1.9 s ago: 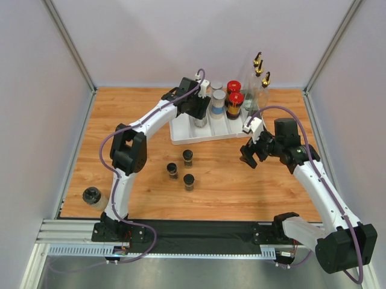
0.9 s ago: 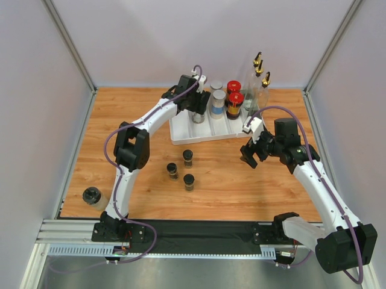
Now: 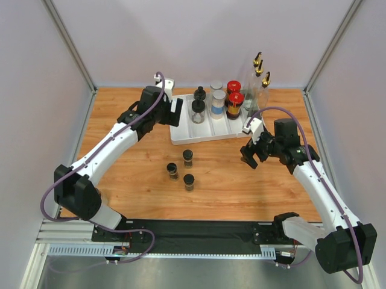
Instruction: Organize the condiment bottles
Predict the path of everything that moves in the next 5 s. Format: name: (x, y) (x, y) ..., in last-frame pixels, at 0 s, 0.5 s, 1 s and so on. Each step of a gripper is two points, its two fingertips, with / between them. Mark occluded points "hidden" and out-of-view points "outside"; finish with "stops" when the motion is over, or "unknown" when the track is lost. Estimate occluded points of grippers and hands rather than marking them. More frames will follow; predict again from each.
black-lidded glass jar with beige powder: (95, 198) (95, 198) (95, 198) (95, 198) (95, 198) (95, 198) (93, 199) (92, 201) (99, 191) (111, 174) (124, 156)
robot's left gripper: (158, 111)/(178, 116) (130, 142)/(152, 137) (116, 167)/(131, 152) (112, 178)/(118, 156) (107, 185)/(110, 163) (101, 191)/(102, 169) (93, 204)/(95, 183) (87, 210)/(88, 190) (85, 207)/(86, 193) (92, 192)/(98, 177) (115, 159)/(124, 148)
robot's right gripper: (241, 159)/(252, 143) (241, 159)/(252, 143) (240, 161)/(251, 145) (240, 162)/(251, 147) stops

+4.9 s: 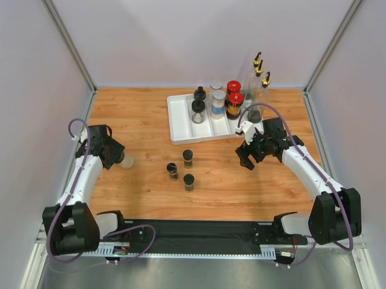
black-lidded glass jar with beige powder: (122, 158) (140, 140) (161, 124) (185, 119) (197, 121) (200, 123) stops
robot's left gripper: (113, 162)/(122, 150) (129, 146)/(141, 140) (149, 115)/(162, 118) (180, 110)/(191, 116) (192, 114)/(202, 120) (196, 116)/(206, 123) (196, 115)/(206, 122) (195, 106)/(209, 117) (186, 98)/(202, 110) (156, 112)/(175, 122) (135, 133)/(156, 141)

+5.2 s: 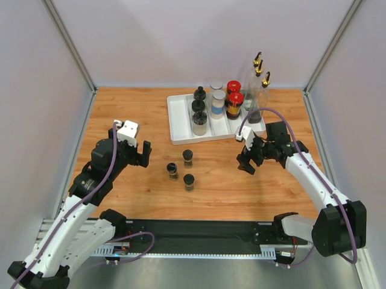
small black-capped spice bottle: (188, 158) (188, 158) (188, 158) (188, 158) (187, 158) (187, 157) (184, 149) (174, 124) (172, 113) (174, 110) (179, 113)
robot's right gripper: (238, 168)/(245, 151) (225, 172)/(224, 151) (216, 175)/(211, 154) (199, 166)/(195, 146) (189, 163)/(187, 148) (187, 160)/(186, 152) (185, 152)/(184, 144) (175, 127)/(176, 118) (172, 116)/(174, 108) (175, 110)/(179, 103) (178, 114)/(182, 108)

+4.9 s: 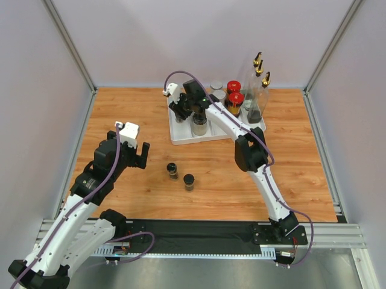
robot's left gripper: (125, 143)/(147, 151) (125, 144)/(147, 151) (125, 144)/(147, 152) (125, 144)/(147, 151) (129, 144)/(150, 152) (137, 147)/(157, 155) (148, 150)/(166, 159) (155, 154)/(172, 161) (163, 157)/(180, 163) (163, 161)/(181, 167) (167, 165)/(176, 168)
robot's right gripper: (178, 115)/(182, 108) (177, 115)/(183, 105) (175, 115)/(184, 99) (182, 105)/(192, 87) (206, 134)/(216, 112) (231, 139)/(246, 123) (238, 143)/(255, 129) stops

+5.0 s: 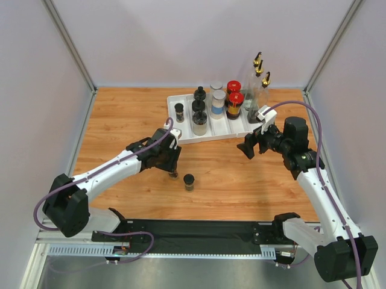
small black-capped spice bottle: (173, 170) (176, 152) (181, 128) (177, 124) stops
robot's left gripper: (167, 165)/(176, 168) (170, 147)/(179, 151) (177, 119)/(186, 122) (173, 117)/(182, 120) (175, 118)/(183, 121) (176, 115)/(184, 118) (172, 113)/(186, 118) (160, 105)/(179, 112) (145, 130)/(165, 135) (148, 146)/(167, 151) (156, 159)/(172, 166)

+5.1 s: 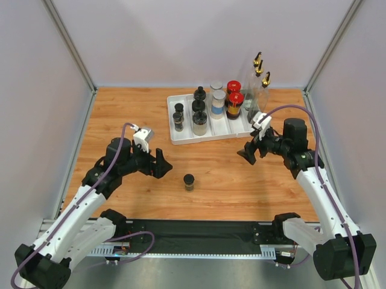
small black-capped spice bottle: (189, 182) (189, 182) hidden hidden hidden (188, 177) (180, 147) (178, 132) (181, 128) stops
robot's left gripper: (156, 159)/(172, 166) (143, 156)/(161, 165) (130, 151)/(151, 159) (122, 151)/(144, 157) (118, 151)/(141, 157) stops
robot's right gripper: (237, 152)/(249, 134) (227, 175)/(230, 154) (210, 182)/(207, 159) (197, 187)/(192, 165) (190, 189)/(186, 172) (188, 184)/(186, 175) (179, 150)/(180, 142) (179, 132)/(182, 124) (180, 129)/(183, 122) (180, 134)/(183, 127) (179, 135)/(184, 124)

